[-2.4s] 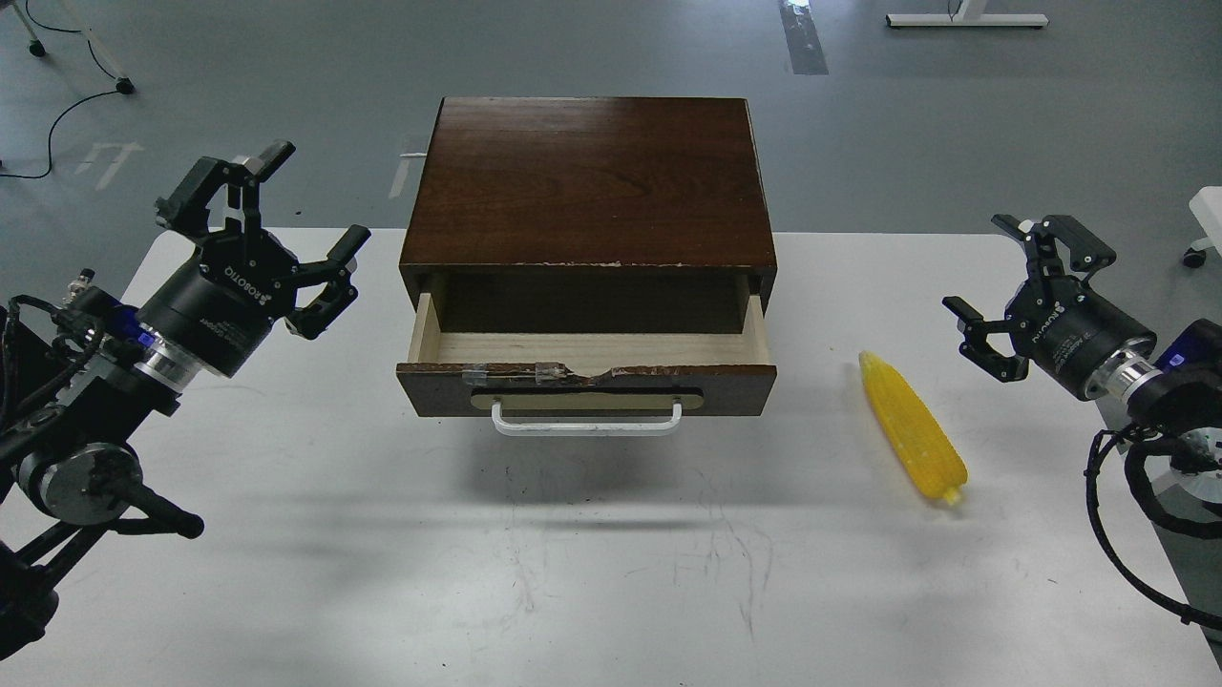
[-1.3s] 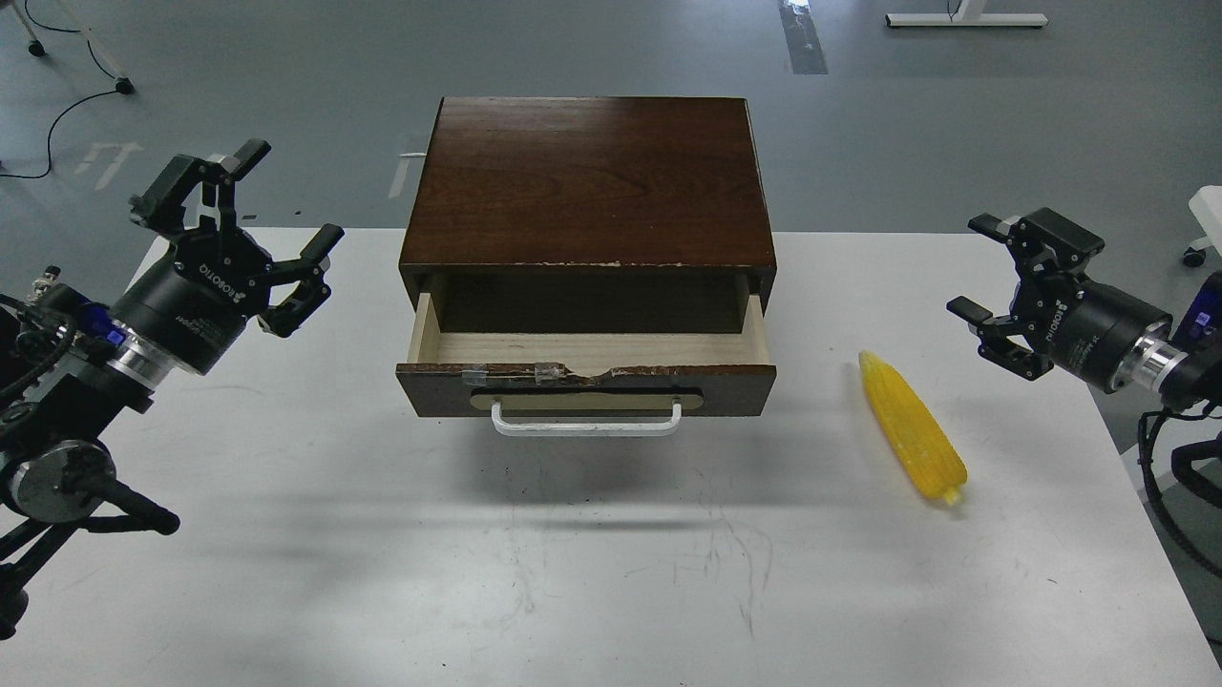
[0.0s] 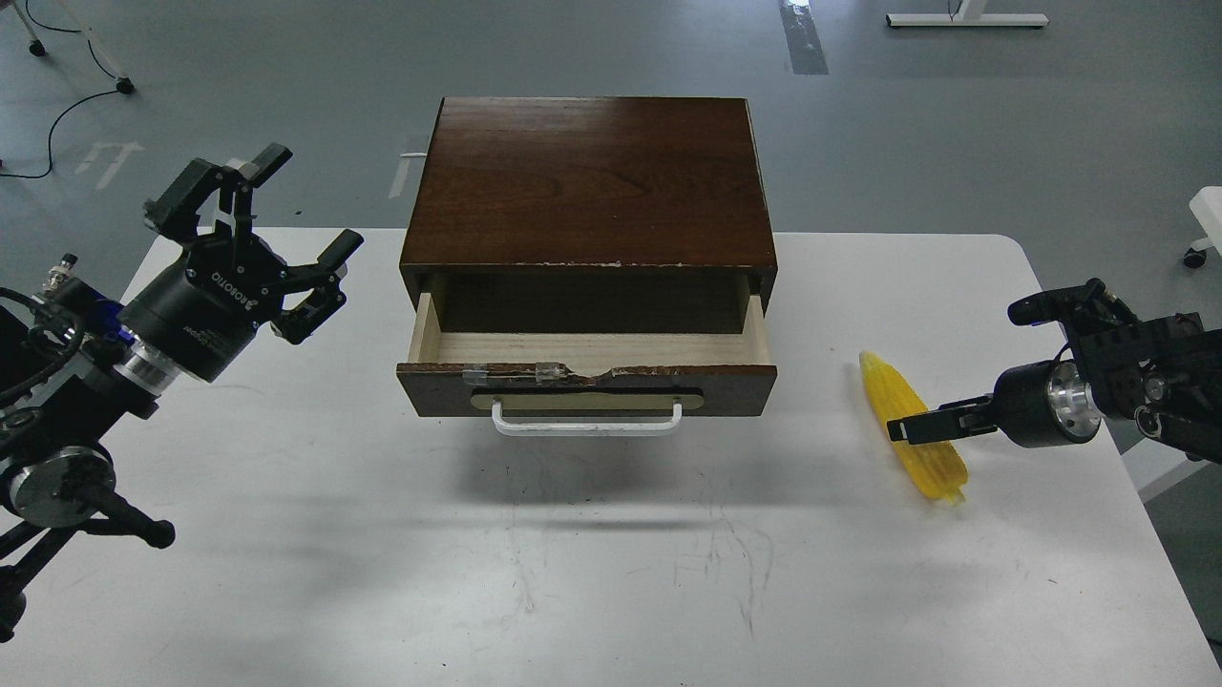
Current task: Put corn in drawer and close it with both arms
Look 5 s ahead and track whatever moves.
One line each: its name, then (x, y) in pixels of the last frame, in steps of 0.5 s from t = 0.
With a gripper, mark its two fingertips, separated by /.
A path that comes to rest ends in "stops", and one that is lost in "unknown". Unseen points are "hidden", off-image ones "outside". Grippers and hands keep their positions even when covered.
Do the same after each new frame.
yellow corn cob: (913, 429) (917, 425) (816, 269) (679, 176) (587, 264) (602, 299) (614, 326) stops
robot's left gripper: (272, 141)/(347, 220) (274, 144)/(348, 222) (275, 143)/(349, 222) (274, 141)/(348, 221) (273, 136)/(348, 216) (267, 132)/(343, 213) (263, 131)/(339, 212) (270, 135)/(346, 216) (322, 110)/(378, 190) (708, 325)/(684, 292) (769, 576)/(769, 576)
robot's right gripper: (895, 427)/(949, 417) (919, 449)/(930, 447) (872, 241)/(883, 239) (682, 222)/(696, 211) (621, 292)/(629, 269) (628, 339)/(648, 277) (571, 240)/(621, 173) (806, 9)/(838, 67) (960, 165)/(929, 241) (955, 203)/(926, 276) (957, 225)/(929, 297)

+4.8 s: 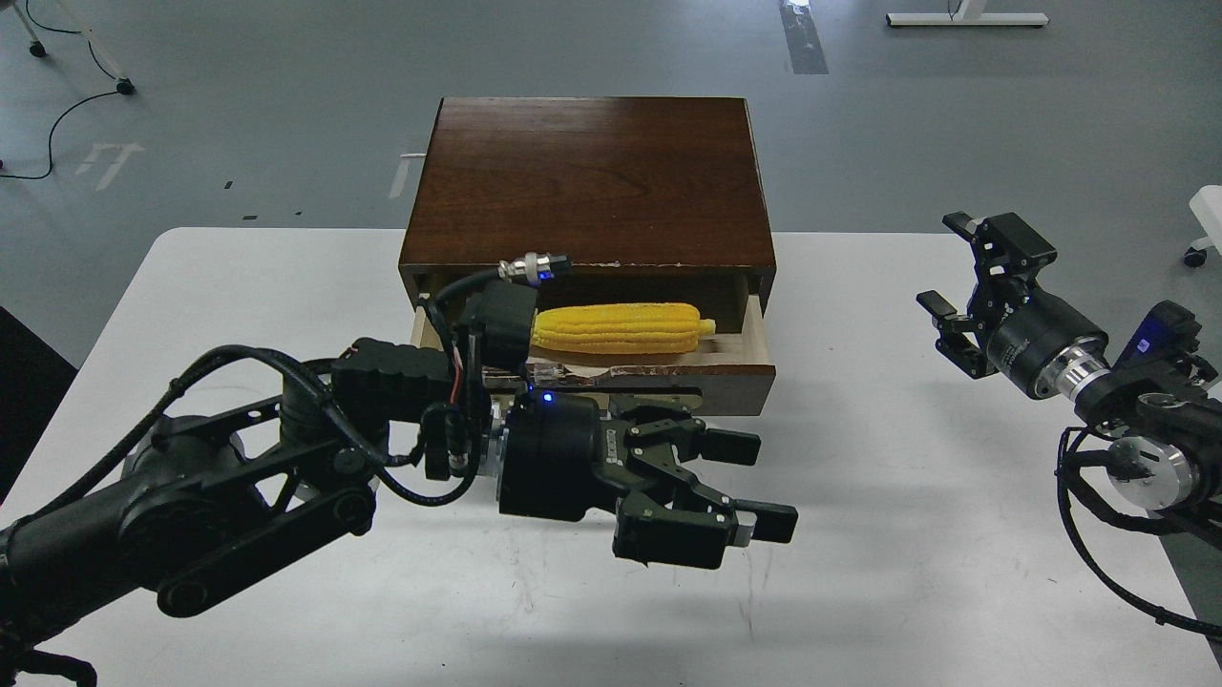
robot's left gripper: (798, 502)/(785, 476) (711, 550)/(711, 550) (630, 467)/(630, 467) (611, 434)/(611, 434) (606, 430)/(606, 430) (602, 433)/(602, 433) (600, 434)/(600, 434) (596, 436)/(596, 436) (587, 431)/(587, 431) (568, 412)/(568, 412) (573, 425)/(573, 425)
robot's right gripper: (956, 217)/(928, 289) (957, 228)/(929, 300) (955, 234)/(928, 305) (955, 245)/(928, 316) (955, 249)/(929, 320) (955, 253)/(929, 324) (955, 258)/(929, 328) (954, 262)/(929, 332) stops

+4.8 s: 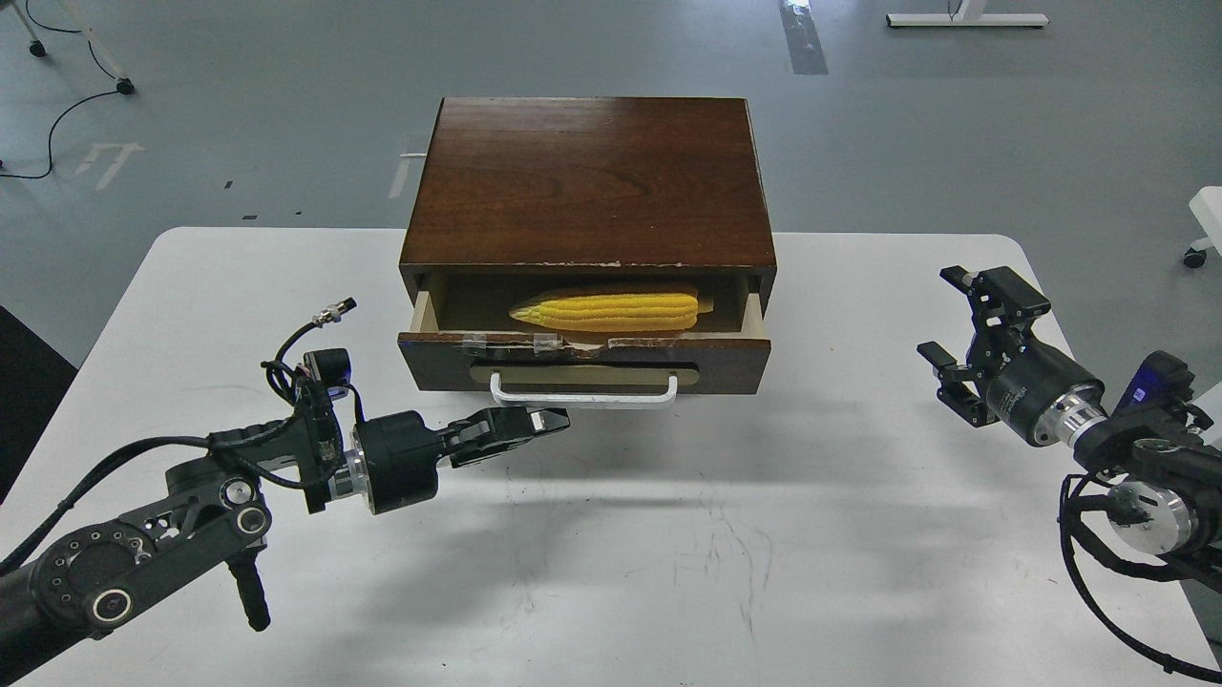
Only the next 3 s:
wooden drawer with white handle: (584, 336) (584, 338) (584, 328) (586, 308) stops
robot's left gripper: (569, 411)/(569, 411) (574, 424)/(574, 424) (568, 393)/(568, 393) (542, 344)/(542, 344) (551, 362)/(551, 362) (516, 248)/(530, 303) (242, 144)/(312, 220)
robot's right gripper: (953, 271)/(928, 340) (953, 271)/(928, 340) (953, 274)/(929, 344) (954, 275)/(929, 344) (954, 279)/(929, 348) (968, 240)/(937, 310) (1001, 188)/(958, 261)

